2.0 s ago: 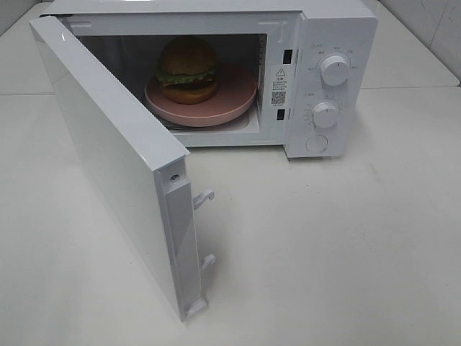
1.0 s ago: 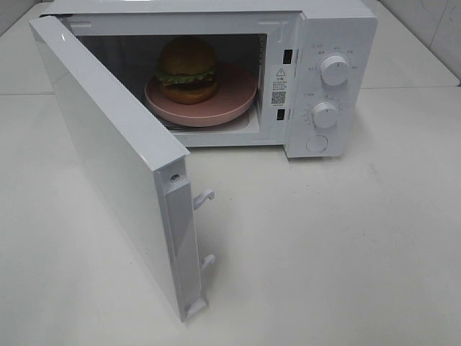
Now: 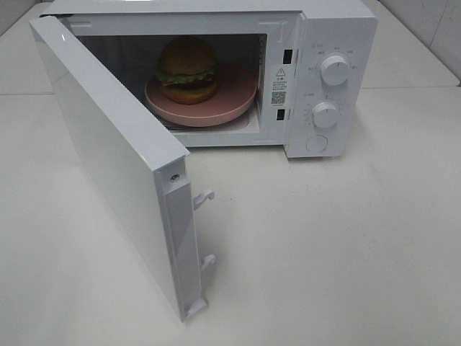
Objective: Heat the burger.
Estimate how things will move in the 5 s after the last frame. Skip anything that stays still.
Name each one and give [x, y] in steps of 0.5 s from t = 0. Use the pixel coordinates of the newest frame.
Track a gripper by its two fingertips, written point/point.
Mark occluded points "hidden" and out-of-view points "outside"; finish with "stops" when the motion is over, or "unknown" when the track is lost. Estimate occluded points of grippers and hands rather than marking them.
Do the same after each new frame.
white microwave door: [125, 163] [125, 163] [125, 163] [125, 163] [125, 163] [125, 163] [125, 163] [125, 163] [132, 158] [150, 139] [160, 119]
left gripper: outside outside outside outside outside outside outside [40, 109]/[44, 118] [68, 112]/[72, 121] [102, 95]/[105, 103] [139, 85]/[142, 93]

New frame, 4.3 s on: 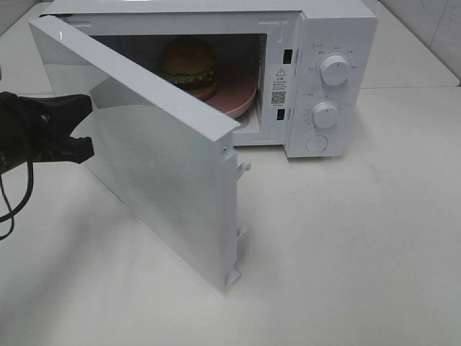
white microwave door: [146, 146] [156, 127] [166, 107] [174, 91] stops
left gripper: [88, 99]/[91, 107] [124, 89]/[127, 97] [161, 79]/[163, 86] [194, 70]/[196, 77] [214, 65]/[216, 72] [234, 61]/[236, 68] [202, 117]/[208, 124] [127, 164]/[137, 171] outside outside outside

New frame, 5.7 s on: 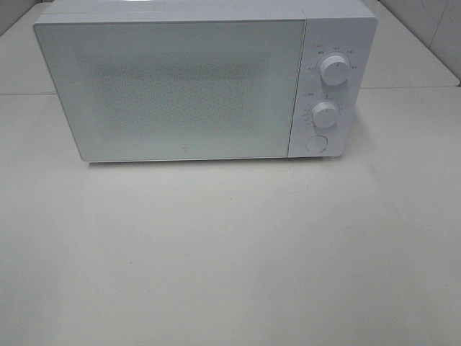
right gripper: outside outside outside outside outside outside outside [381, 91]/[425, 94] [342, 111]/[388, 113] [313, 116]/[359, 116] [302, 112]/[345, 113]

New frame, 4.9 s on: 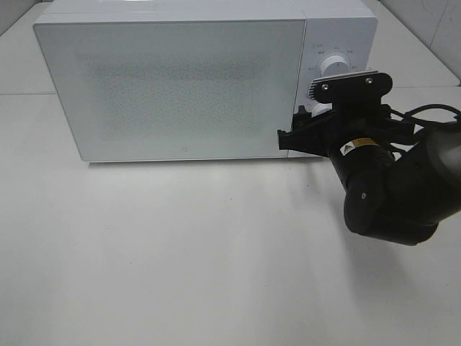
right gripper: [301, 112]/[346, 112] [305, 112]/[343, 113] [308, 113]/[340, 114] [311, 113]/[337, 114] [319, 105]/[331, 125] [326, 103]/[324, 127] [319, 103]/[317, 132] [309, 103]/[310, 137] [301, 97]/[313, 134] [284, 112]/[299, 137] [285, 126]/[296, 130]

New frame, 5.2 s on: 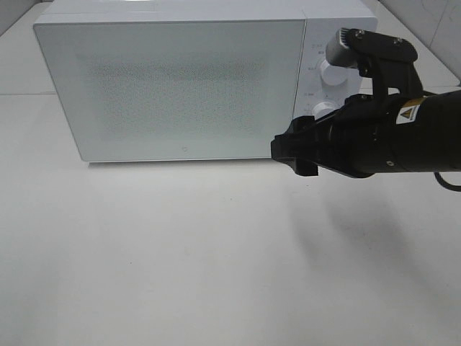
right gripper: [292, 128]/[303, 123] [340, 141]/[348, 146] [388, 154]/[394, 170] outside outside outside outside outside outside outside outside

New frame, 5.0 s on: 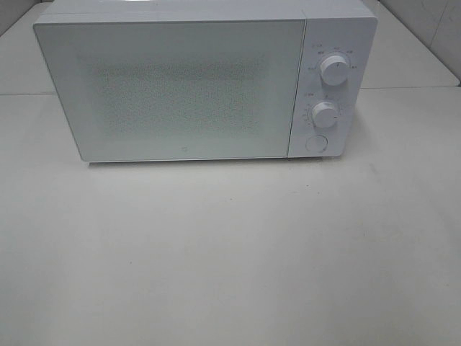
right gripper: outside outside outside outside [411, 124]/[415, 130] [389, 119]/[392, 125] [385, 125]/[388, 132] [366, 145]/[368, 151] [347, 164]/[349, 171] [337, 155]/[339, 162] [329, 148]/[331, 155]

